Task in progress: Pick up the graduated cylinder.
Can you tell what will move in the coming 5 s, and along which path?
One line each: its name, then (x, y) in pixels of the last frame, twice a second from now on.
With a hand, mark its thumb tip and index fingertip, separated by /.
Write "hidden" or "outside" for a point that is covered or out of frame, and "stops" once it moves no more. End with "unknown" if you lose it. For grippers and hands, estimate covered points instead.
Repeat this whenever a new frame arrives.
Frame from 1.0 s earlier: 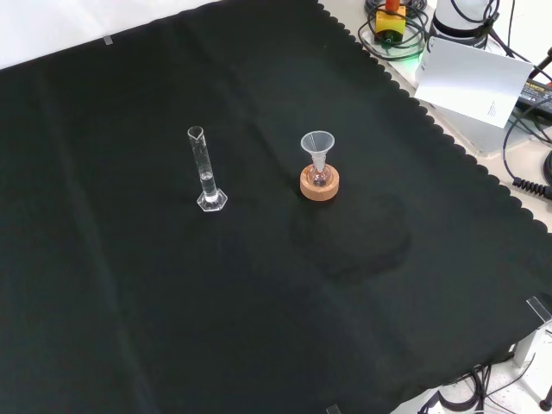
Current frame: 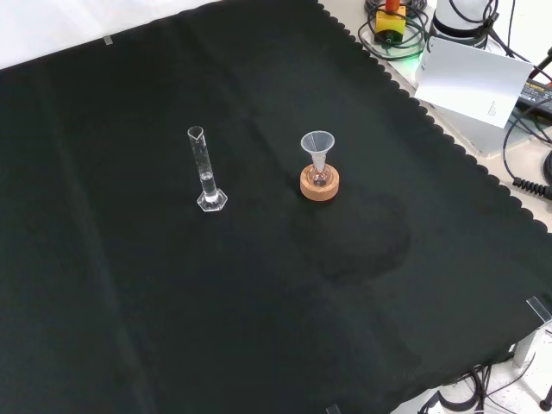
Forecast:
robot hand: outside outside outside (224, 46)/(168, 34) (224, 60)/(166, 49) (225, 81)/(166, 71) (228, 113)/(174, 106) (231, 136)/(177, 132) (228, 150)/(172, 147) (228, 157)/(174, 155) (228, 163)/(176, 164)

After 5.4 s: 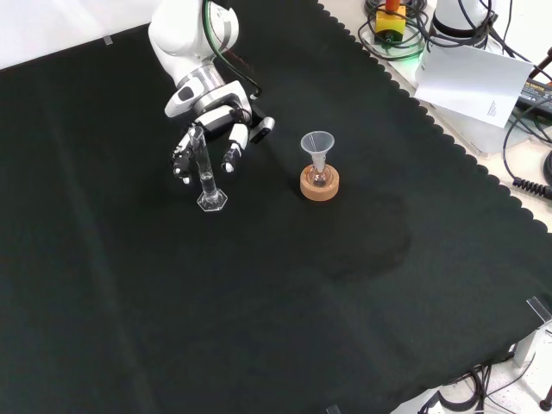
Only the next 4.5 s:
glass graduated cylinder: (205, 173) (205, 173) (205, 173) (205, 173) (205, 173) (206, 173) (206, 173) (210, 170) (211, 151) (221, 128)
robot hand: (228, 168)/(178, 171) (225, 166)/(177, 169) (223, 163)/(176, 167) (221, 162)/(175, 166) (222, 167)/(175, 170) (221, 172)/(179, 176) (216, 172)/(185, 178) (219, 171)/(193, 178) (220, 154)/(194, 160) (231, 132)/(204, 136)

